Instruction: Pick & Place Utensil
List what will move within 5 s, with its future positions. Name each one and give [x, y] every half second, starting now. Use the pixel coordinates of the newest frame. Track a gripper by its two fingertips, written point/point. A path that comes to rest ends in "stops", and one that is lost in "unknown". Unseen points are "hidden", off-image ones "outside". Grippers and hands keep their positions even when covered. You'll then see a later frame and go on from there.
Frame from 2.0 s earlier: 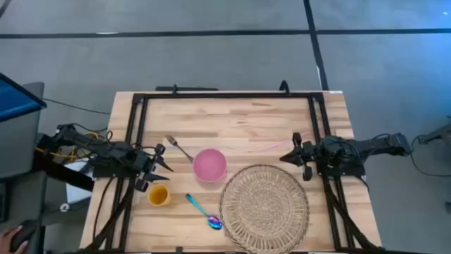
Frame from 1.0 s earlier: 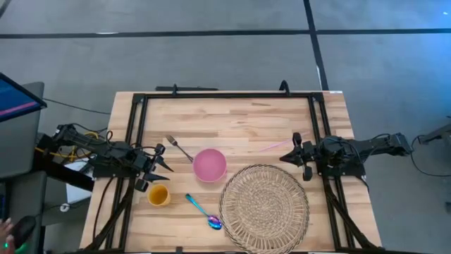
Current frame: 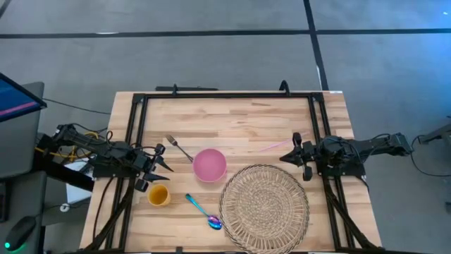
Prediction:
robot's left gripper: [173, 172]/[170, 179] [173, 172]/[170, 179] [173, 172]/[170, 179] [173, 172]/[170, 179] [173, 172]/[169, 179] [171, 170]/[167, 177] [179, 161]/[176, 168] [183, 158]/[182, 165] stops
robot's right gripper: [279, 159]/[279, 159] [279, 159]/[279, 159] [279, 159]/[279, 159] [279, 159]/[279, 159] [279, 159]/[279, 159] [279, 159]/[279, 159] [284, 152]/[284, 152] [280, 152]/[280, 152] [236, 165]/[236, 161] [219, 184]/[216, 173] [220, 180]/[218, 177]

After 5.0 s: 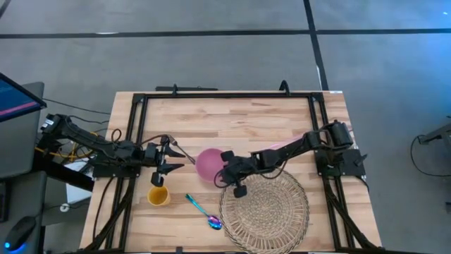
pink bowl: [212, 165] [216, 161] [221, 164] [245, 168] [262, 195] [258, 213] [256, 212] [261, 211] [267, 214] [271, 211] [272, 206]
round wicker tray: [264, 210] [264, 210] [264, 210] [264, 210] [264, 210] [264, 208] [263, 203] [264, 200] [266, 197] [266, 196] [266, 193]
robot's right gripper: [220, 180]/[218, 177] [218, 179]/[218, 178] [224, 182]/[224, 182] [246, 187]/[246, 186] [262, 221]/[262, 221] [260, 235]/[260, 235] [256, 229]/[256, 229] [261, 223]/[261, 223] [268, 234]/[268, 233] [271, 230]/[271, 229] [270, 226]/[270, 222]

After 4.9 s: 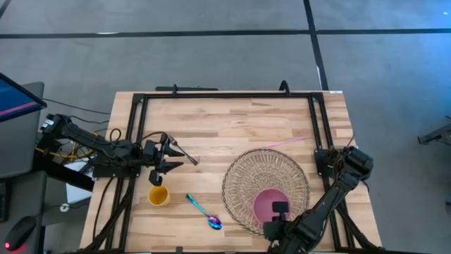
metal fork: [181, 150] [181, 150] [181, 150] [181, 150] [181, 150] [181, 150] [181, 150] [181, 150] [182, 149] [183, 147] [196, 148]
robot's left gripper: [185, 155]/[184, 163] [184, 155]/[183, 162] [181, 159]/[178, 167] [182, 159]/[179, 167] [200, 166]/[198, 171] [209, 169]/[208, 177] [184, 142]/[185, 149] [178, 146]/[178, 152] [181, 146]/[180, 152] [181, 149]/[181, 149] [191, 147]/[191, 147]
robot's right gripper: [270, 227]/[270, 225] [273, 224]/[272, 219] [271, 213]/[271, 208] [275, 213]/[276, 209] [284, 205]/[284, 203] [277, 184]/[277, 184] [267, 174]/[267, 173] [262, 168]/[263, 165] [257, 162]/[260, 154] [257, 159]/[260, 151] [254, 159]/[257, 151]

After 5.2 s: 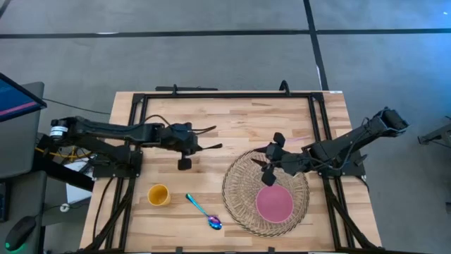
metal fork: [201, 149] [212, 158] [216, 158] [219, 158] [221, 158] [222, 159] [246, 169] [270, 187] [284, 195] [285, 200] [283, 199]
robot's left gripper: [202, 149]/[202, 150] [219, 158]/[219, 158] [223, 158]/[223, 158] [223, 158]/[223, 158] [223, 158]/[223, 159] [223, 157]/[223, 159] [225, 163]/[224, 165] [229, 173]/[229, 174] [248, 183]/[248, 183] [253, 195]/[252, 196] [257, 194]/[256, 197]
robot's right gripper: [251, 159]/[254, 151] [242, 160]/[244, 152] [224, 161]/[226, 154] [222, 161]/[222, 155] [222, 158]/[223, 158] [223, 160]/[223, 159] [237, 168]/[237, 168] [267, 188]/[267, 187] [279, 196]/[279, 195] [277, 199]/[277, 199] [275, 198]/[276, 198]

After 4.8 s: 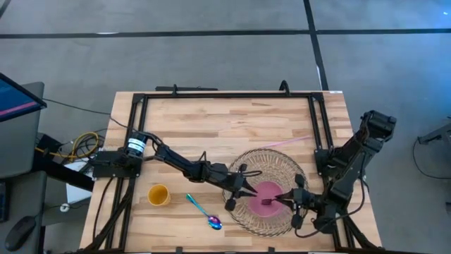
pink bowl: [266, 199] [267, 202] [271, 204] [273, 204] [273, 206] stops
metal fork: [283, 198] [283, 200] [283, 202] [284, 202] [284, 202] [283, 201] [282, 200] [282, 202] [282, 205] stops
robot's left gripper: [257, 194]/[256, 197] [256, 194]/[255, 197] [256, 194]/[255, 197] [261, 197]/[260, 200] [261, 198]/[260, 201] [262, 198]/[261, 201] [262, 197]/[261, 200] [262, 195]/[261, 197] [263, 194]/[262, 197] [263, 193]/[262, 196] [239, 186]/[238, 189]
robot's right gripper: [275, 199]/[275, 198] [276, 200]/[276, 199] [277, 203]/[277, 201] [277, 204]/[277, 202] [278, 204]/[278, 202] [278, 207]/[279, 202] [278, 208]/[279, 200] [282, 210]/[283, 199] [287, 208]/[286, 197] [281, 199]/[282, 190] [271, 188]/[272, 179]

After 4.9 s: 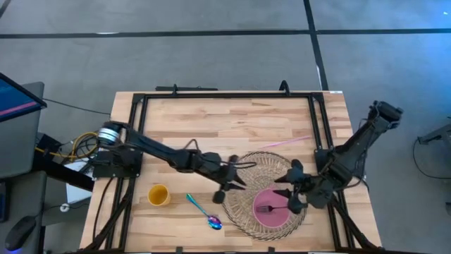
iridescent spoon: [204, 212] [204, 212] [204, 212] [206, 209] [210, 202] [216, 190] [218, 179] [217, 173] [218, 172] [229, 171] [237, 168]
robot's left gripper: [246, 186]/[245, 190] [211, 193]/[210, 196] [206, 205]/[202, 212] [206, 207]/[203, 212] [207, 206]/[207, 207] [215, 186]/[214, 187] [219, 172]/[219, 173] [219, 170]/[219, 170] [220, 171]/[220, 172] [231, 176]/[231, 177] [238, 167]/[237, 167]
robot's right gripper: [273, 191]/[275, 182] [265, 176]/[268, 168] [258, 169]/[260, 160] [258, 169]/[260, 161] [254, 173]/[257, 164] [246, 177]/[247, 169] [236, 180]/[236, 173] [235, 177]/[235, 170] [240, 176]/[239, 170] [253, 188]/[251, 183] [253, 191]/[251, 183]

